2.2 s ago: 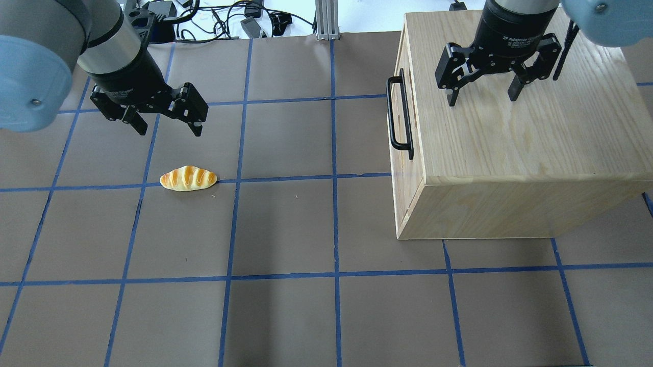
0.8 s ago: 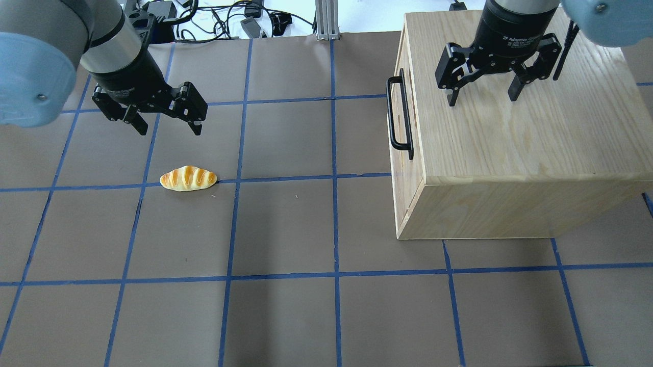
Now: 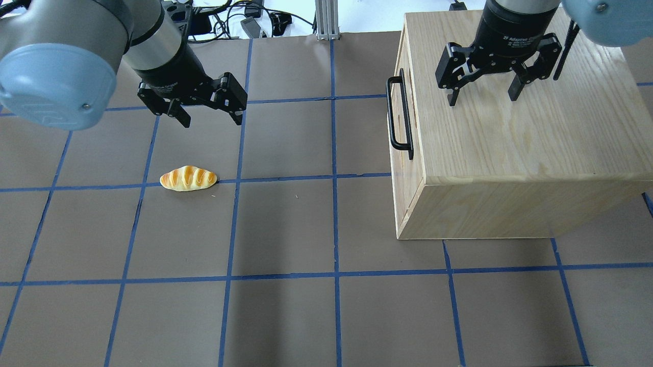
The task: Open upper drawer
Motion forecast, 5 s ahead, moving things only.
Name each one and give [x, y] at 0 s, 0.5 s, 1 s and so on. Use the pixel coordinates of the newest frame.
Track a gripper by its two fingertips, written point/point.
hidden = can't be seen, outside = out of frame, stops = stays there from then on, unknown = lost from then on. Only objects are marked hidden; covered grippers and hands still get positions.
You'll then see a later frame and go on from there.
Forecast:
wooden upper drawer with black handle: [493, 113] [493, 113] [493, 113] [493, 113] [493, 113] [493, 113] [493, 113] [493, 113] [484, 113] [479, 113] [474, 113]
robot's left gripper: [190, 124]/[238, 121] [236, 117]/[280, 112] [279, 111]/[323, 104] [312, 110]/[354, 101] [334, 114]/[376, 105] [348, 119]/[391, 110] [352, 123]/[394, 114] [351, 125]/[393, 116] [343, 124]/[385, 117] [339, 123]/[381, 116] [332, 120]/[375, 115]

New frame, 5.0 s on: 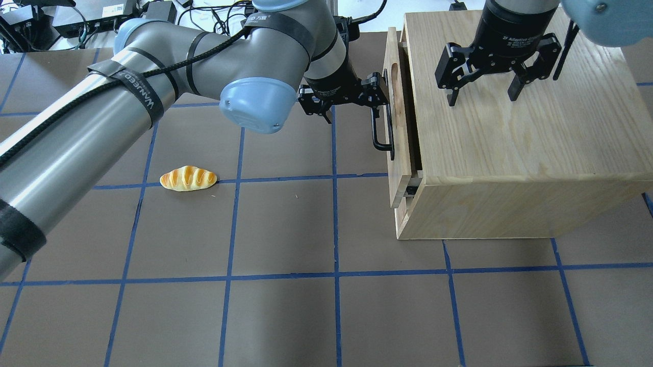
wooden upper drawer with black handle: [474, 113] [461, 114] [446, 114] [436, 114] [433, 114] [433, 114] [433, 114] [431, 114] [427, 115] [420, 115] [406, 115]
robot's left gripper: [332, 120]/[375, 115] [320, 119]/[363, 116] [304, 113]/[347, 110] [294, 112]/[336, 108] [283, 109]/[326, 106] [288, 112]/[330, 108] [293, 115]/[335, 110] [292, 114]/[333, 110] [286, 112]/[328, 108] [280, 110]/[321, 108] [269, 106]/[310, 105]

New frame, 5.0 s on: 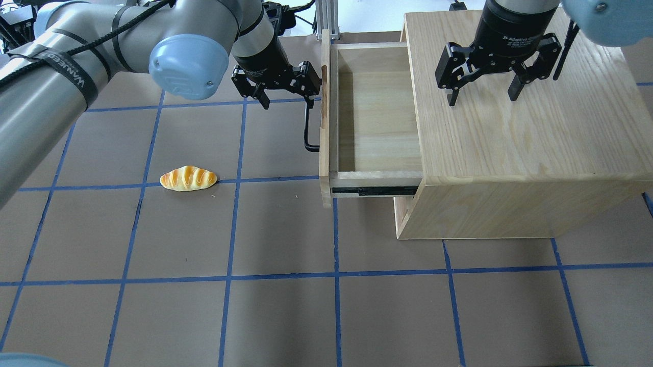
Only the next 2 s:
wooden upper drawer with black handle: [406, 115] [399, 115] [392, 115] stops
robot's left gripper: [269, 106]/[310, 105] [260, 103]/[300, 104] [254, 101]/[295, 103] [227, 98]/[272, 99] [165, 90]/[213, 85]

